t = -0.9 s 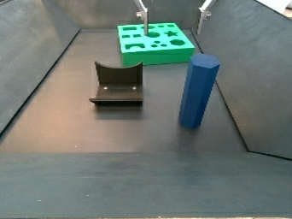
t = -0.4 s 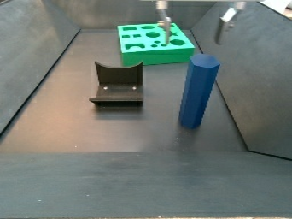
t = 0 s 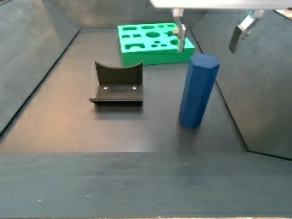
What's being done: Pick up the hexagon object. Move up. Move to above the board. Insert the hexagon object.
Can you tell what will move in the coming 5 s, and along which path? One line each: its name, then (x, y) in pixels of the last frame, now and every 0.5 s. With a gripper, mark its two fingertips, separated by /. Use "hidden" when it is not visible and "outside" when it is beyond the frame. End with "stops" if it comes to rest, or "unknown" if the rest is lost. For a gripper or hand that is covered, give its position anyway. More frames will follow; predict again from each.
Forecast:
blue hexagonal prism: (198, 91) (198, 91) (200, 91) (200, 91) (203, 92) (207, 75) (209, 57) (209, 38) (204, 23) (191, 14) (179, 5)
gripper: (183, 50)/(228, 51) (182, 68)/(227, 68) (187, 78)/(214, 78) (192, 78)/(211, 78) (194, 79)/(213, 79) (197, 63)/(217, 63) (196, 41)/(220, 42) (198, 4)/(226, 6) outside outside outside

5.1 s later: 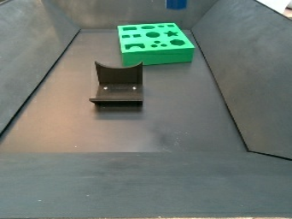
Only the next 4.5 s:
blue hexagonal prism: (176, 3) hidden hidden hidden (172, 3) (176, 9) (184, 18) (182, 20) (181, 20) (177, 21)
gripper: outside outside outside outside outside outside outside (176, 4)/(188, 3) (175, 3)/(186, 3) (170, 13)/(182, 12)

